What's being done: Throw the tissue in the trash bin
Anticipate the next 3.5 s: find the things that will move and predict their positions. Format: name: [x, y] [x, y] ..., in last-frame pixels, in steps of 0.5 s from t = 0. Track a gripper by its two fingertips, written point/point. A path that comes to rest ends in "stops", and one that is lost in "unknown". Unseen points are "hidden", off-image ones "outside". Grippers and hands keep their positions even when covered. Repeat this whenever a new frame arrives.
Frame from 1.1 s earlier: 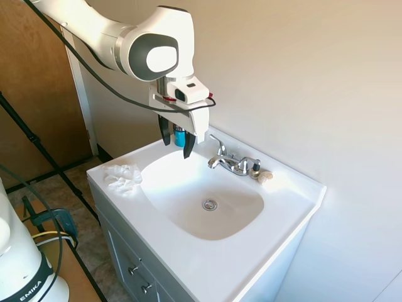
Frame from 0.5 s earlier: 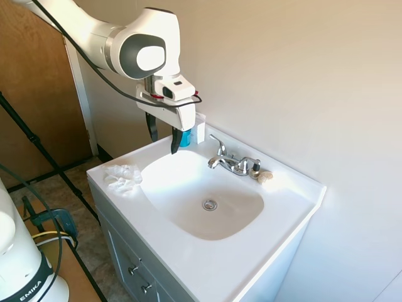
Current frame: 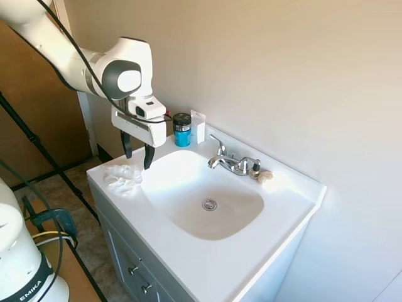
crumpled white tissue: [122, 178] [122, 178] [121, 178] [121, 178] [126, 167] [126, 147] [123, 128] [123, 133]
gripper: [147, 167]/[131, 157] [137, 179]/[121, 169] [136, 183]/[120, 174] [132, 181]/[123, 175] [134, 170]/[130, 168] [134, 135]/[133, 135] [129, 125]/[129, 125] [128, 133]/[128, 133]

